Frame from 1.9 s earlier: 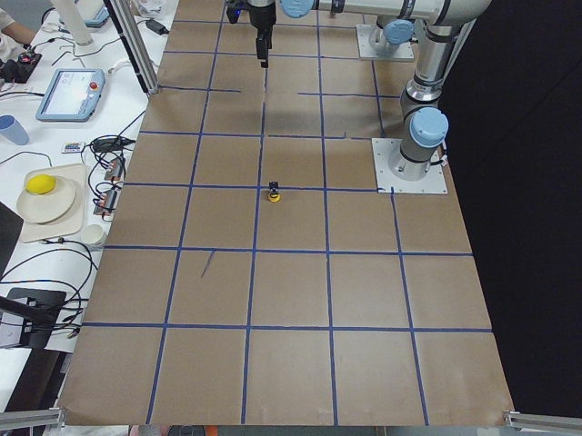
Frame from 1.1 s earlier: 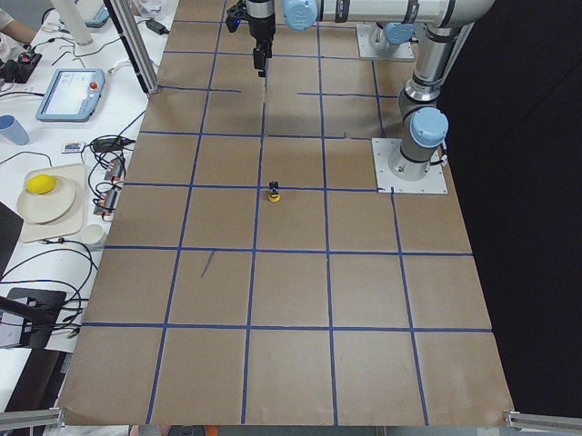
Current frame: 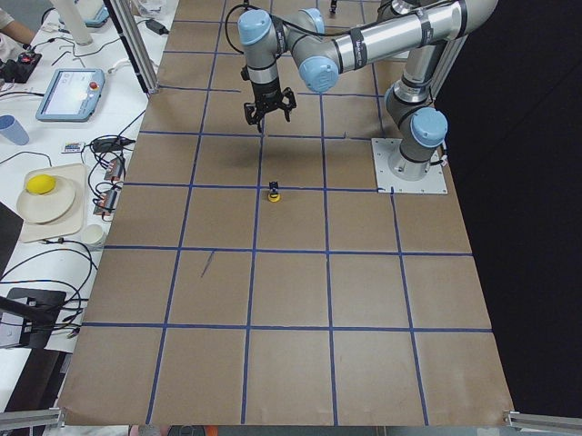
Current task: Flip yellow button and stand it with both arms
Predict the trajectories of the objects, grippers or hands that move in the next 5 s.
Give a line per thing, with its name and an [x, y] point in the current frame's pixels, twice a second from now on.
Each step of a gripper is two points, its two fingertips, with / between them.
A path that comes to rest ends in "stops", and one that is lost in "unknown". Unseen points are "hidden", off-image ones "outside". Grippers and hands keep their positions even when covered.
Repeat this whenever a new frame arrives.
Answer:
yellow push button with black body: [274, 193] [274, 193] [274, 193] [274, 193] [274, 193] [274, 193] [266, 177] [256, 157] [255, 122] [256, 83] [257, 56]
robot's left gripper: [262, 130]/[288, 120] [253, 160]/[280, 158] [262, 181]/[287, 181] [261, 186]/[286, 186] [261, 186]/[286, 186] [263, 187]/[282, 188] [264, 185]/[274, 185] [254, 156]/[263, 156] [252, 120]/[260, 119] [256, 88]/[264, 86] [258, 45]/[267, 43]

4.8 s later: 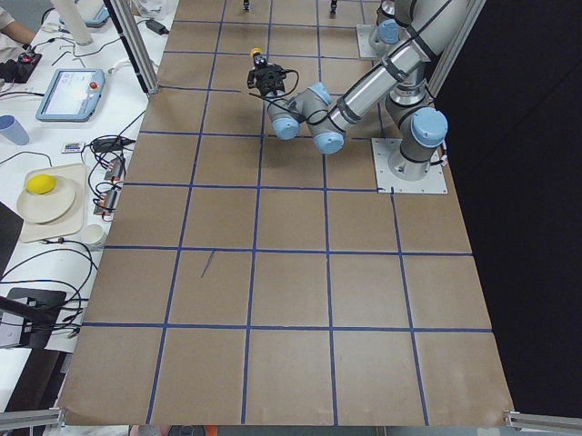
robot's left gripper: [256, 59]/[265, 56] [265, 19]/[274, 18] [271, 3]/[280, 2] outside outside outside outside outside outside outside [259, 6]/[284, 4]
robot's right gripper: outside outside/[281, 1] outside outside outside outside outside outside outside outside outside

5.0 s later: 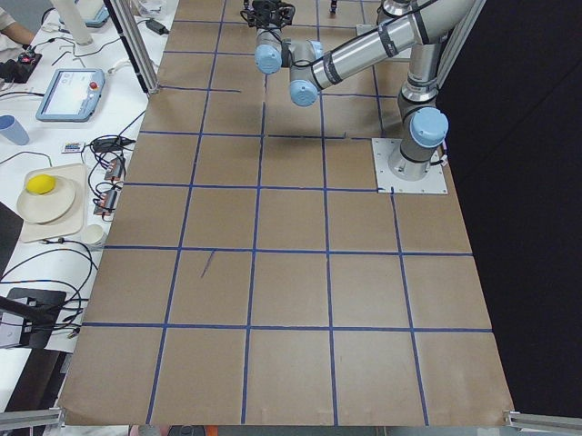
robot's left gripper: [260, 5]/[284, 4] [249, 36]/[272, 32] [251, 71]/[273, 63] [246, 76]/[269, 67] [253, 70]/[274, 59] [252, 71]/[264, 55] [252, 65]/[263, 49] [259, 65]/[266, 47] [258, 66]/[264, 49] stops
robot's right gripper: outside outside outside outside outside outside outside outside outside stops

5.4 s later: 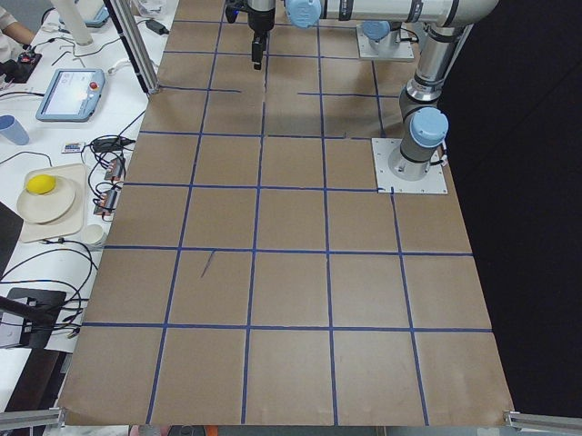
robot's right gripper: [283, 0]/outside [283, 1]/outside [283, 1]/outside [283, 1]/outside outside outside outside outside outside outside outside

